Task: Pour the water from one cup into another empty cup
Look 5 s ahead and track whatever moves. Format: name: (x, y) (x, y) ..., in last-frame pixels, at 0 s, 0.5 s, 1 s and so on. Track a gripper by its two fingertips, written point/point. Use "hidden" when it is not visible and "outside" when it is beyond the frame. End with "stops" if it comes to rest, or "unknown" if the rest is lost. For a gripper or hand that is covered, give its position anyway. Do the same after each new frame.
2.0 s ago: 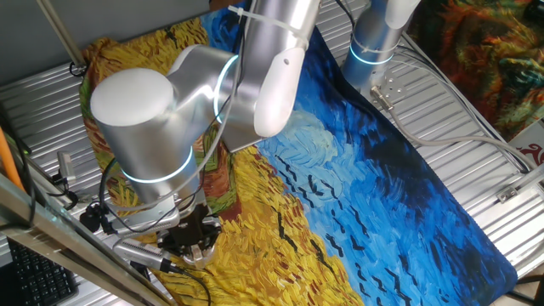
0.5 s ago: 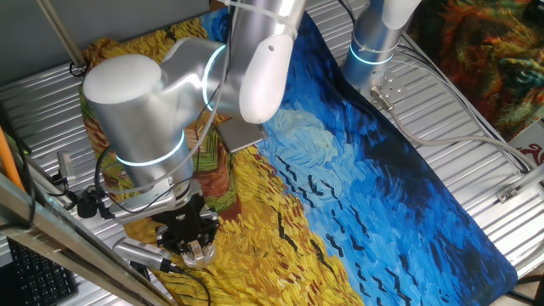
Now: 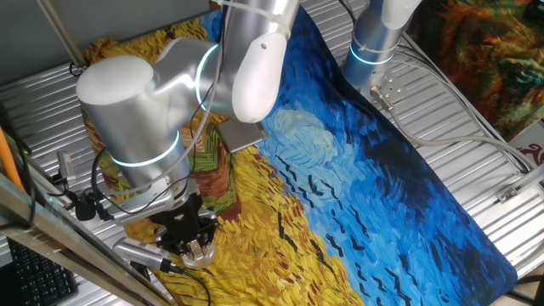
gripper: (205, 252)/(198, 255) (205, 252)/(198, 255) (204, 252)/(198, 255) (205, 250)/(198, 253) (204, 248)/(198, 251) (205, 246)/(198, 249) (205, 245)/(198, 248) (205, 242)/(198, 245) stops

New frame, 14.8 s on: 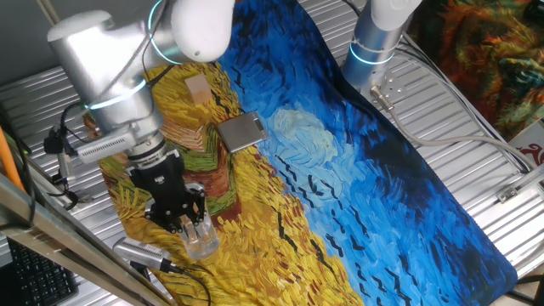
clear plastic cup: (197, 224) (198, 223) (200, 220) (202, 218) (204, 216) (209, 211) (213, 207) (218, 199) (218, 196) (221, 187) (223, 178)
gripper: (201, 235)/(195, 238) (203, 235)/(196, 238) (203, 237)/(196, 238) (202, 238)/(194, 238) (201, 238)/(194, 237) (201, 237)/(194, 234) (201, 228)/(196, 224) (203, 220)/(199, 216) (205, 217)/(201, 213) (206, 214)/(202, 209) (207, 200)/(203, 196)

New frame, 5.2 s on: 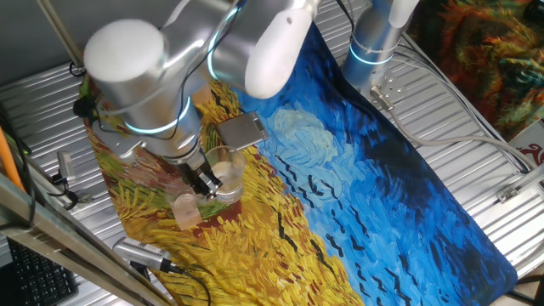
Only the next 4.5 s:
clear plastic cup: (224, 174) (222, 175) (225, 170) (225, 167) (224, 167) (226, 167) (233, 160) (241, 152) (245, 154) (249, 156)
gripper: (210, 195)/(205, 191) (208, 196)/(204, 192) (210, 191)/(206, 187) (211, 189)/(206, 185) (211, 189)/(206, 185) (211, 189)/(206, 185) (216, 184)/(211, 180) (231, 170)/(226, 167) (234, 172)/(229, 168) (237, 176)/(233, 172)

